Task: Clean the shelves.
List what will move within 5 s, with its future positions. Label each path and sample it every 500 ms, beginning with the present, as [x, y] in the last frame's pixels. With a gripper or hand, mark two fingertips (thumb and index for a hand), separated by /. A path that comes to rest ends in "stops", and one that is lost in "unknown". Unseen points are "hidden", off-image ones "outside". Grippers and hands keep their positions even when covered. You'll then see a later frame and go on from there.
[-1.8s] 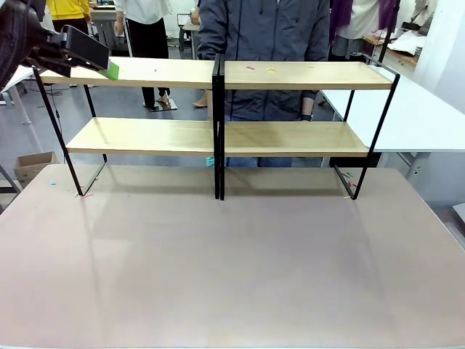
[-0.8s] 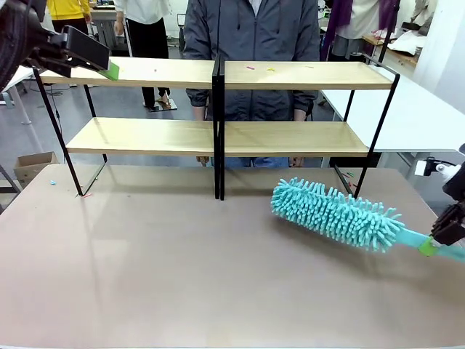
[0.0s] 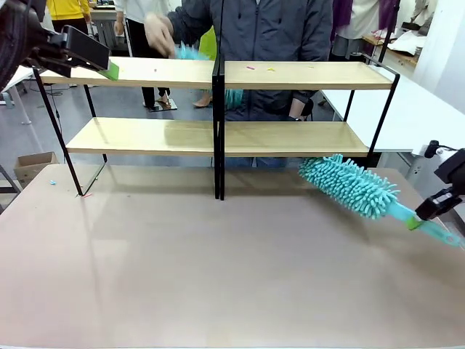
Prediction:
teal microfiber duster with handle: [374, 198] [360, 198] [364, 199] [370, 199] [381, 205] [403, 208] [428, 209] [453, 211] [450, 178] [459, 84] hidden
teal fluffy duster: [202, 69] [187, 17] [158, 33] [112, 38] [77, 35] hidden hidden hidden hidden hidden [210, 161]
hand on the left: [171, 48]/[169, 56] [161, 9]/[160, 21] [145, 10]/[136, 16] [103, 5]/[90, 7] [84, 3]/[74, 5] [113, 45]/[106, 48] [153, 98]/[148, 102] [193, 150]/[190, 156] [202, 161]/[198, 167] [205, 159]/[201, 165] [207, 141]/[203, 149]
hand on the right: [287, 136]/[286, 145] [299, 140]/[301, 148] [297, 140]/[298, 149] [291, 151]/[288, 158] [290, 149]/[289, 157] [288, 151]/[289, 159] [285, 155]/[287, 163] [282, 160]/[286, 167] [282, 161]/[285, 167] [284, 156]/[284, 163] [278, 127]/[276, 136]
robot's right gripper: [411, 224]/[408, 225] [392, 226]/[389, 226] [389, 225]/[386, 225] [396, 226]/[392, 225] [414, 232]/[409, 231] [442, 240]/[436, 237] outside outside outside outside outside

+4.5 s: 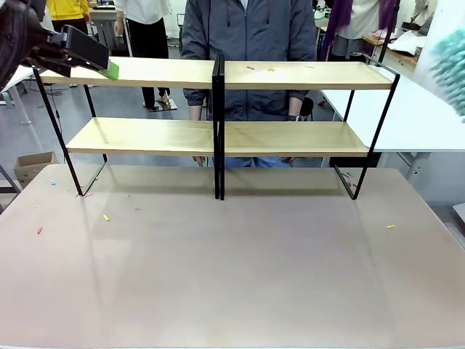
teal microfiber duster with handle: [459, 84] hidden hidden hidden hidden hidden [443, 84] [418, 91] [403, 66] [389, 41] [364, 39]
teal fluffy duster: hidden [210, 161] [211, 160] [229, 161] [227, 161] [227, 161] [227, 161] [228, 161] [227, 161] stops
hand on the left: [205, 159]/[201, 165] [207, 141]/[203, 149] [209, 135]/[206, 143] [221, 132]/[217, 141] [216, 136]/[212, 145] stops
hand on the right: [284, 156]/[284, 163] [278, 127]/[276, 136] [280, 127]/[278, 136] [295, 129]/[294, 138] [292, 132]/[291, 140] [291, 132]/[290, 140] stops

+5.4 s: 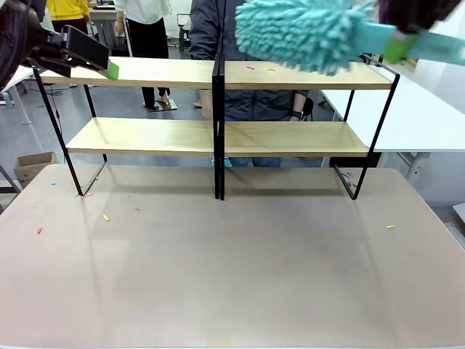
teal microfiber duster with handle: [345, 38] [310, 51] [289, 45] [270, 28] [278, 35] [313, 47] [365, 56] [375, 47] [365, 39] [400, 1] hidden
small pink scrap: [251, 68] hidden hidden [251, 68] [251, 68] hidden hidden hidden [371, 72] stops
robot's right gripper: [390, 55]/[383, 57] [358, 56]/[351, 57] [315, 59]/[308, 58] [297, 36]/[291, 35] [284, 62]/[278, 61] [302, 67]/[296, 66] [382, 70]/[376, 69] [404, 51]/[397, 49] [384, 53]/[378, 50] outside outside

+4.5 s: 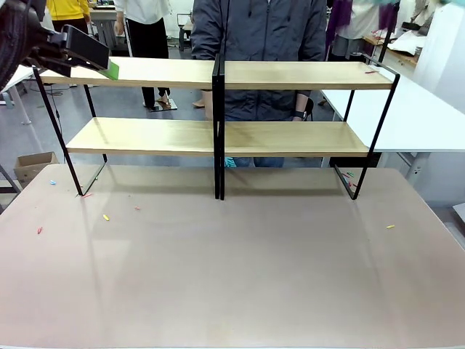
teal microfiber duster with handle: [400, 1] hidden hidden [425, 1] [379, 40] [392, 53] [407, 37] [413, 19] [408, 7] hidden hidden
small pink scrap: [371, 72] [371, 72] [371, 72] [371, 72] [371, 72] hidden hidden [339, 169] stops
robot's right gripper: outside outside outside [461, 1]/outside [418, 53]/[412, 52] [446, 61]/[439, 60] outside [445, 35]/[438, 33] outside outside outside

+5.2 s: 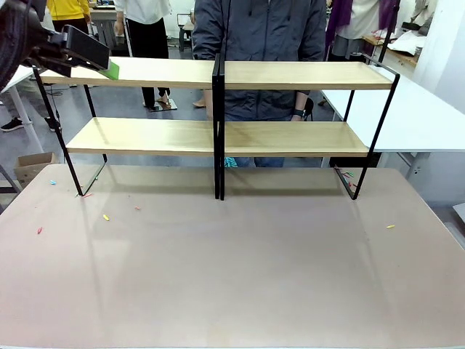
teal microfiber duster with handle: hidden hidden hidden hidden [331, 255] [322, 228] [321, 242] [320, 248] [320, 255] stops
robot's left gripper: [114, 74]/[71, 69] [114, 74]/[71, 69] [114, 74]/[71, 69] [143, 121]/[113, 123] [48, 133]/[70, 163] [62, 161]/[83, 196] [39, 148]/[65, 183] stops
robot's right gripper: outside outside outside outside [399, 263]/[401, 267] [387, 239]/[389, 242] [384, 232]/[395, 249] [453, 203]/[458, 209] outside [452, 192]/outside [456, 192]/outside

